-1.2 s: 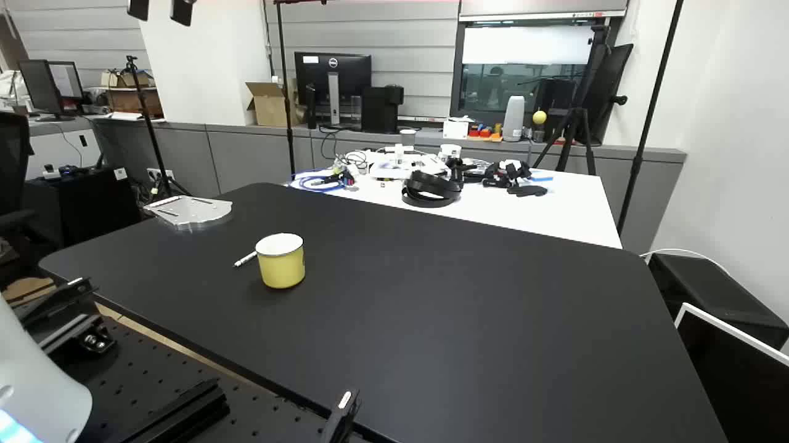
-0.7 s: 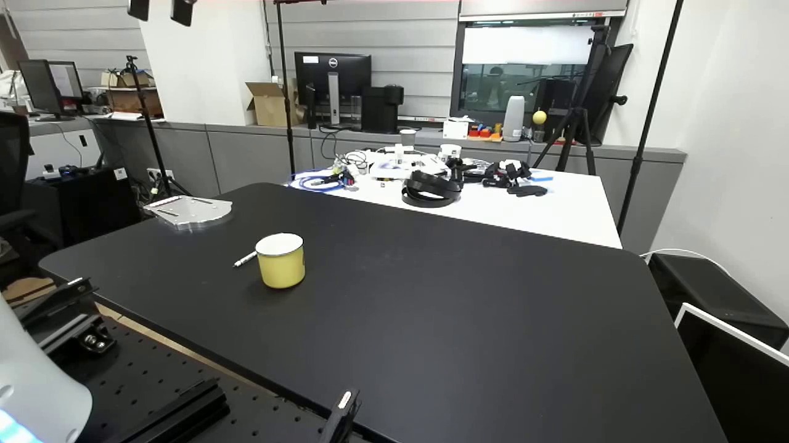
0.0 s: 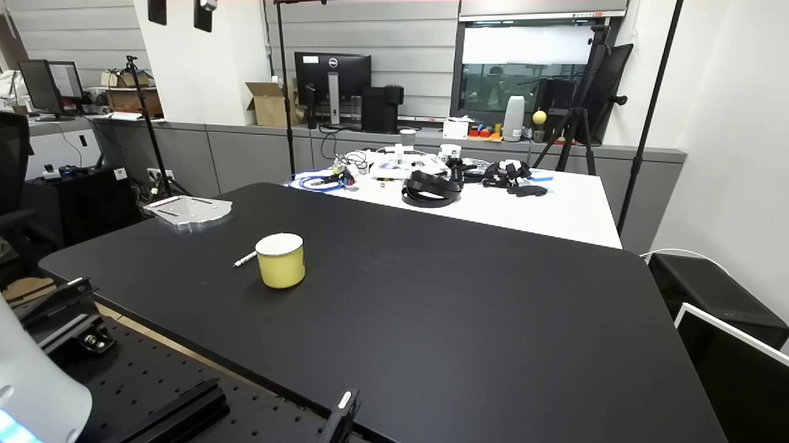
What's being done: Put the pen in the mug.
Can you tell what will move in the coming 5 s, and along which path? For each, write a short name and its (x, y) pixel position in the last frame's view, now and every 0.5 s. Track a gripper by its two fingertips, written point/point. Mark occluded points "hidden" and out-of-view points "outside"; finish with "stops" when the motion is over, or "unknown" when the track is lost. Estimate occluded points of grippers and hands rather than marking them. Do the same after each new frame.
gripper: (203, 30)/(161, 23) (233, 50)/(191, 43) (252, 91)/(220, 83) (251, 133)/(229, 123) (254, 166)/(233, 155) (254, 174)/(233, 163) (254, 174)/(233, 163) (252, 192)/(232, 181) (252, 221)/(232, 209) (252, 239)/(232, 226) (257, 248)/(236, 234)

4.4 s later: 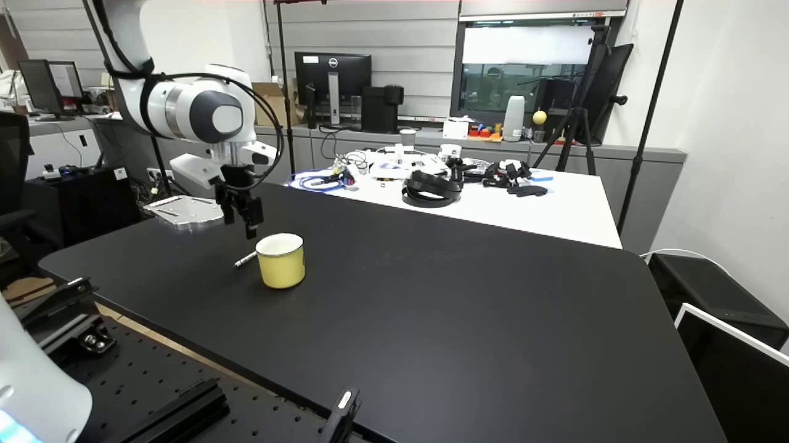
black and white pen: (254, 253) (254, 253) (254, 253) (254, 253) (257, 252) (270, 239) (285, 220) (292, 207) (280, 196) (268, 199) (264, 212)
gripper: (252, 236)/(231, 223) (256, 247)/(235, 233) (257, 254)/(236, 240) (253, 259)/(239, 250) (254, 256)/(251, 253) (272, 247)/(269, 244) (283, 224)/(281, 221) (292, 211)/(291, 208) (273, 198)/(272, 195) (257, 199)/(258, 197) (255, 215)/(257, 212)

